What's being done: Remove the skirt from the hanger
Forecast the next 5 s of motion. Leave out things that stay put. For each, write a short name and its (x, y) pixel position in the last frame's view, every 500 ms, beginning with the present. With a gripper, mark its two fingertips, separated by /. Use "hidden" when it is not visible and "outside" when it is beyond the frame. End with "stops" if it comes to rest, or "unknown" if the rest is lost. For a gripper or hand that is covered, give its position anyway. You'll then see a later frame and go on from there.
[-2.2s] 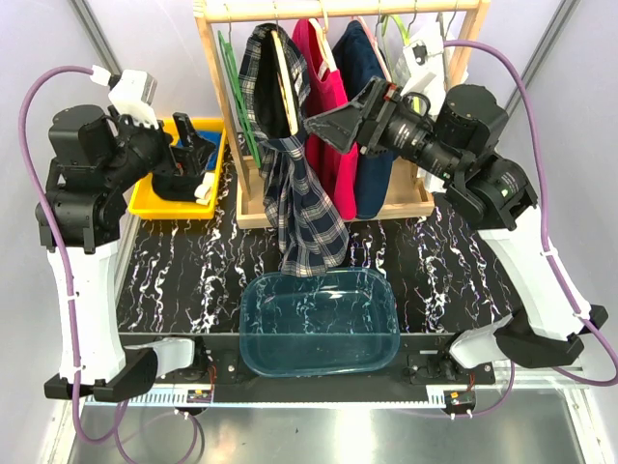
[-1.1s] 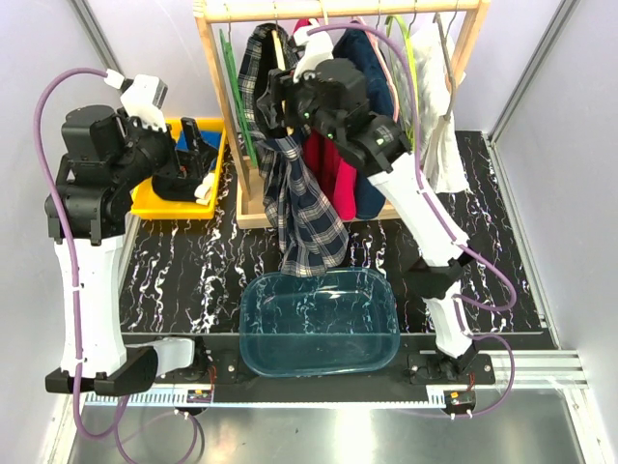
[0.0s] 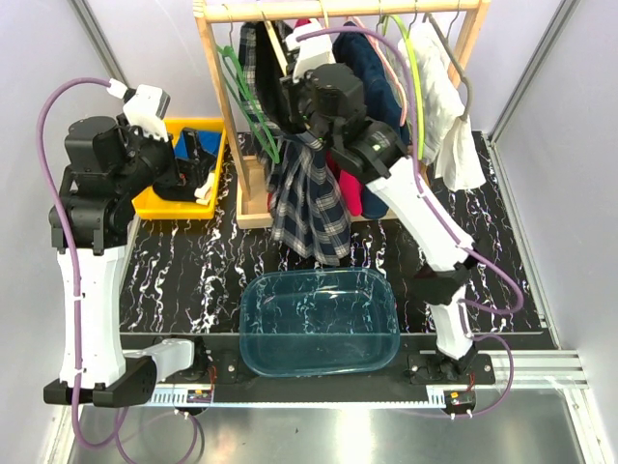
navy plaid skirt: (297, 150) (340, 172) (351, 212) (354, 248) (359, 293) (357, 262) (350, 258) (334, 246) (323, 246) (327, 253) (337, 266)
yellow hanger with wavy bar: (285, 66) (340, 105) (353, 152) (355, 188) (372, 226) (359, 208) (361, 203) (349, 202) (357, 215) (383, 226) (419, 244)
dark green hanger: (247, 101) (246, 93) (240, 94) (235, 94) (239, 83) (236, 88) (237, 86) stops
robot's left gripper: (174, 147)/(215, 157) (178, 143)/(217, 153) (200, 123)/(231, 145) (230, 147)/(240, 174) (237, 148)/(241, 178) (240, 186)/(243, 217) (251, 196)/(251, 197) (256, 183)/(256, 184) (258, 179)/(258, 180) (254, 184)/(253, 185) (253, 189)/(253, 190)
robot's right gripper: (290, 85)/(292, 85) (346, 116)/(347, 115) (364, 199)/(365, 198) (402, 210)/(403, 210) (401, 233)/(401, 232) (398, 217)/(399, 217) (386, 222)/(386, 221) (370, 214)/(371, 209) (353, 217)/(355, 214) (397, 230)/(399, 227) (465, 237)/(466, 235)

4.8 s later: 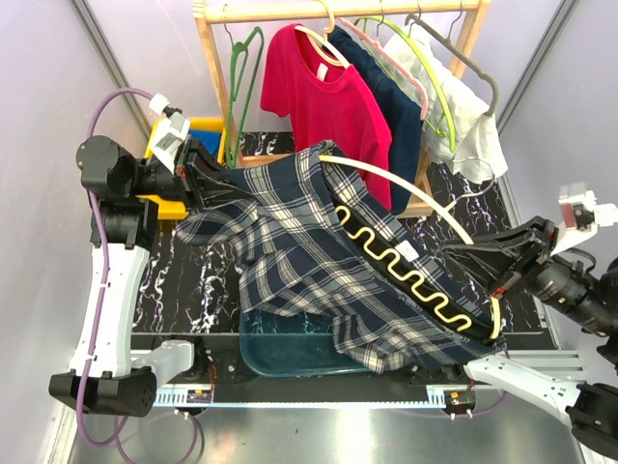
navy plaid skirt: (333, 263) (343, 271) (343, 272) (324, 256) (296, 265) (280, 261) (278, 263) (278, 263) (278, 263) (277, 261) (283, 255)
yellow hanger with wavy bar: (415, 244) (427, 244) (425, 236) (376, 226) (366, 257) (333, 275) (335, 272) (336, 271) (336, 271) (336, 270) (344, 263)
dark green hanger: (243, 85) (237, 82) (238, 86) (243, 87) (244, 91) (251, 93) stops
robot's left gripper: (253, 190)/(253, 191) (252, 195)/(252, 197) (252, 208)/(252, 209) (291, 196)/(290, 202) (294, 188)/(294, 192) (290, 185)/(290, 188) (290, 185)/(290, 187) (290, 186)/(290, 188) (290, 186)/(289, 188) (285, 186)/(285, 188) (283, 158)/(281, 182)
robot's right gripper: (444, 241)/(445, 238) (476, 243)/(478, 241) (487, 234)/(489, 231) (388, 195)/(396, 189) (372, 181)/(372, 181) (349, 232)/(380, 210) (361, 274)/(382, 249) (361, 275)/(384, 252) (365, 274)/(391, 250) (355, 252)/(376, 234) (349, 248)/(350, 246)

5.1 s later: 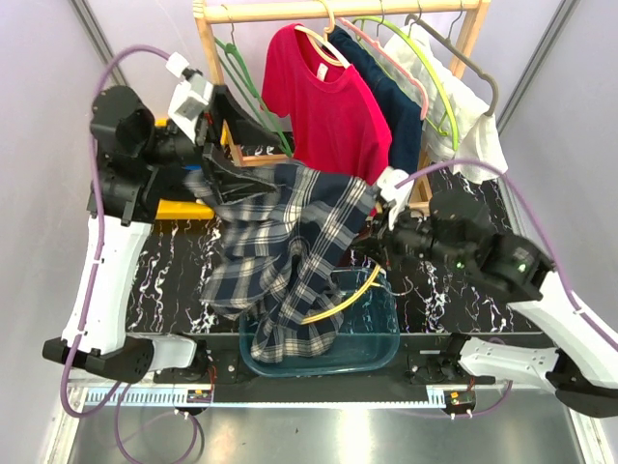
navy plaid skirt: (285, 253) (300, 270) (295, 247) (295, 249) (294, 244) (297, 238) (277, 221) (261, 213) (257, 214) (319, 252) (319, 277)
yellow hanger with wavy bar: (346, 261) (337, 259) (340, 244) (340, 247) (339, 242) (346, 235) (324, 231) (329, 224) (383, 210) (510, 175) (556, 218)
robot's left gripper: (282, 142)/(278, 185) (268, 98)/(260, 159) (308, 139)/(294, 173) (293, 155)/(291, 160) (302, 142)/(284, 182) (293, 159)/(292, 160) (290, 136)/(290, 137) (279, 110)/(278, 111) (259, 118)/(259, 119) (312, 190)/(311, 191) (305, 247)/(305, 248)
robot's right gripper: (351, 243)/(353, 241) (340, 244)/(342, 242) (329, 233)/(331, 231) (331, 235)/(332, 233) (331, 229)/(332, 226) (334, 225)/(335, 222) (327, 232)/(328, 230) (320, 229)/(321, 227) (390, 222)/(392, 220) (578, 171)/(581, 171) (549, 211)/(551, 213)

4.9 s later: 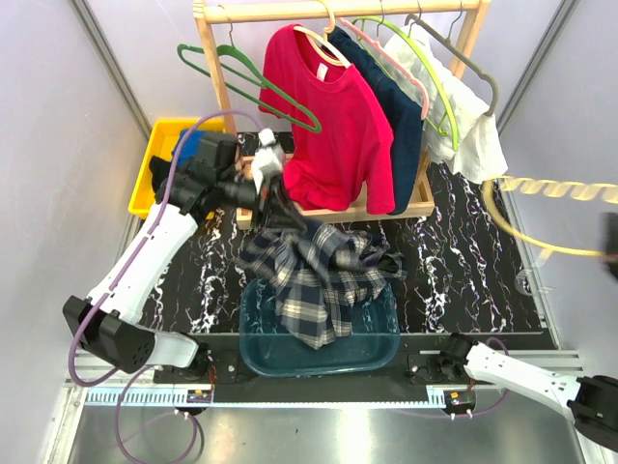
navy plaid skirt: (319, 276) (322, 283) (325, 260) (324, 248) (319, 253) (316, 253) (313, 253) (311, 252) (316, 258) (322, 257) (323, 257)
yellow hanger with wavy bar: (570, 215) (491, 232) (474, 246) (462, 273) (454, 317) (427, 320) (419, 327) (411, 334) (418, 334) stops
teal plastic tub: (320, 322) (320, 322) (308, 292) (300, 277) (298, 281) (297, 281) (297, 281) (297, 281) (315, 288) stops
dark green hanger: (248, 83) (249, 88) (242, 89) (235, 88) (227, 87) (228, 84) (227, 87) (226, 91) (229, 91) (226, 89) (225, 87)
robot's left gripper: (309, 229)/(308, 230) (280, 308)/(278, 311) (287, 301)/(287, 302) (284, 248)/(284, 249) (275, 250)/(278, 267) (292, 208)/(290, 246) (257, 222)/(258, 255) (213, 232)/(221, 260) (217, 230)/(225, 257) (232, 186)/(240, 219) (234, 181)/(247, 214)
robot's right gripper: (604, 212)/(606, 214) (481, 229)/(483, 231) (472, 220)/(481, 232) (481, 215)/(503, 248) (532, 219)/(542, 253) (435, 221)/(475, 235) (359, 241)/(395, 239) (329, 293)/(355, 285) (344, 291)/(374, 282) (310, 242)/(337, 230) (316, 116)/(348, 102)

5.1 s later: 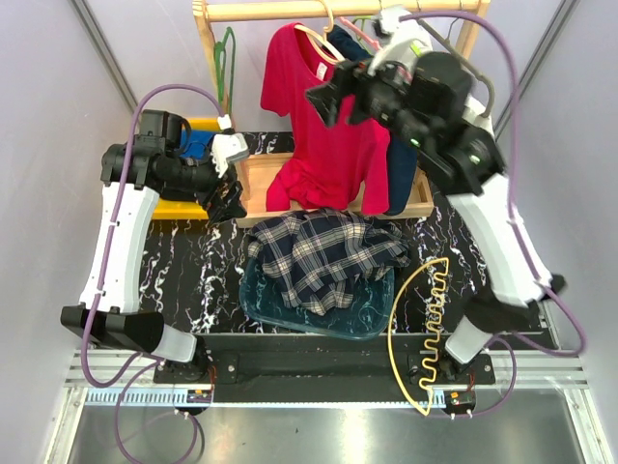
robot's left gripper: (234, 182)/(247, 214) (233, 187)/(246, 219) (232, 191)/(245, 222) (228, 188)/(240, 222) (224, 182)/(237, 218) (224, 182)/(237, 218) (224, 184)/(237, 219) stops
robot's right gripper: (308, 93)/(340, 79) (293, 87)/(324, 74) (307, 49)/(344, 35) (297, 63)/(329, 51) (300, 55)/(312, 52) (296, 43)/(326, 32) (308, 46)/(339, 36) (305, 52)/(334, 43) (332, 39)/(361, 30) (320, 44)/(347, 37) (317, 50)/(329, 47)

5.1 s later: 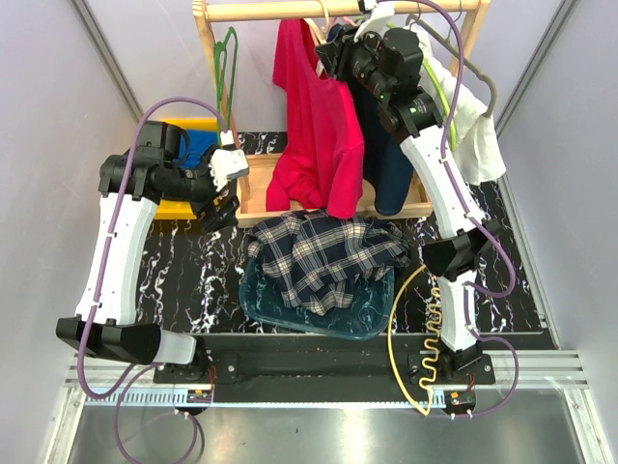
red T-shirt: (317, 121) (313, 118) (329, 126) (359, 153) (372, 187) (376, 201) (370, 197) (358, 189) (352, 201) (347, 201) (343, 201)
cream plastic hanger: (322, 46) (309, 44) (329, 49) (366, 85) (380, 124) (393, 139) (390, 133) (370, 123) (355, 135) (359, 138) (363, 141)
robot's left gripper: (226, 188)/(239, 223) (227, 190)/(239, 224) (229, 192)/(241, 226) (231, 192)/(244, 225) (244, 143)/(254, 194) (243, 106)/(255, 150) (267, 120)/(268, 165) (274, 141)/(272, 178) (277, 160)/(276, 161) stops
robot's right gripper: (317, 51)/(326, 48) (308, 47)/(310, 47) (331, 46)/(333, 45) (383, 76)/(386, 75) (384, 141)/(386, 140) (418, 150)/(419, 148) (391, 139)/(392, 138) (389, 121)/(390, 120) (364, 141)/(366, 140) (359, 146)/(363, 142) (369, 142)/(370, 142)

